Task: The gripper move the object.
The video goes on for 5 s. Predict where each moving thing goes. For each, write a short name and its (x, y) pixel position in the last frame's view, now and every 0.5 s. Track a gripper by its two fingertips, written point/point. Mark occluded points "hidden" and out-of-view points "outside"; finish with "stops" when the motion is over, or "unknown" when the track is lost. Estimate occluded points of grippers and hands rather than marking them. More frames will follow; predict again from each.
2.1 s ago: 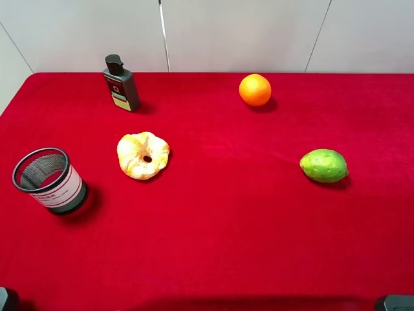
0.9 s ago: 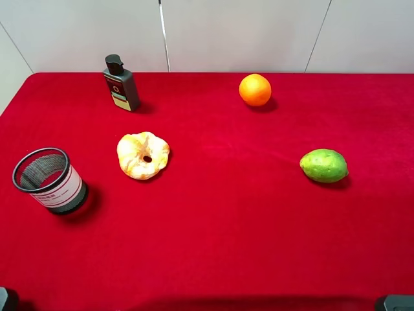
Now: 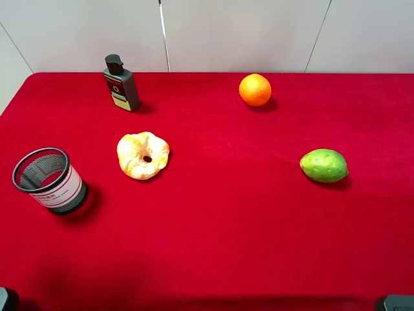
black mesh pen cup with label: (51, 181) (51, 181) (51, 181) (51, 181) (51, 181) (51, 181) (51, 180) (53, 178) (54, 177) (41, 170) (32, 154)
black robot gripper: outside (21, 190)/(26, 183) (48, 193)/(55, 184) (67, 196)/(75, 188) (83, 203)/(90, 194) (82, 209)/(83, 191) (78, 206)/(76, 187) (75, 201)/(75, 187) (73, 195)/(73, 187) (61, 190)/(63, 182) (53, 170)/(55, 162)

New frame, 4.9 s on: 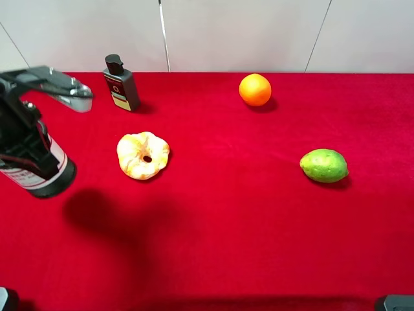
black mesh pen cup with label: (30, 160) (37, 133) (76, 117) (145, 110) (200, 118) (243, 130) (261, 143) (270, 153) stops
black robot gripper: (52, 176)/(54, 169) (58, 149)/(60, 142) (97, 132)/(99, 125) (164, 128)/(166, 121) (215, 138)/(217, 131) (255, 154)/(257, 146) (270, 165)/(272, 158) (277, 176)/(278, 167) (285, 176)/(276, 163) (294, 153)/(286, 139) (308, 124)/(301, 114)

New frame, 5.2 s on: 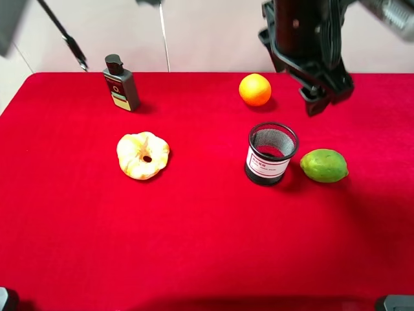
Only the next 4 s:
black robot gripper: (312, 115)/(306, 106) (277, 107)/(271, 101) (193, 113)/(201, 108) (84, 139)/(92, 130) outside outside outside outside outside

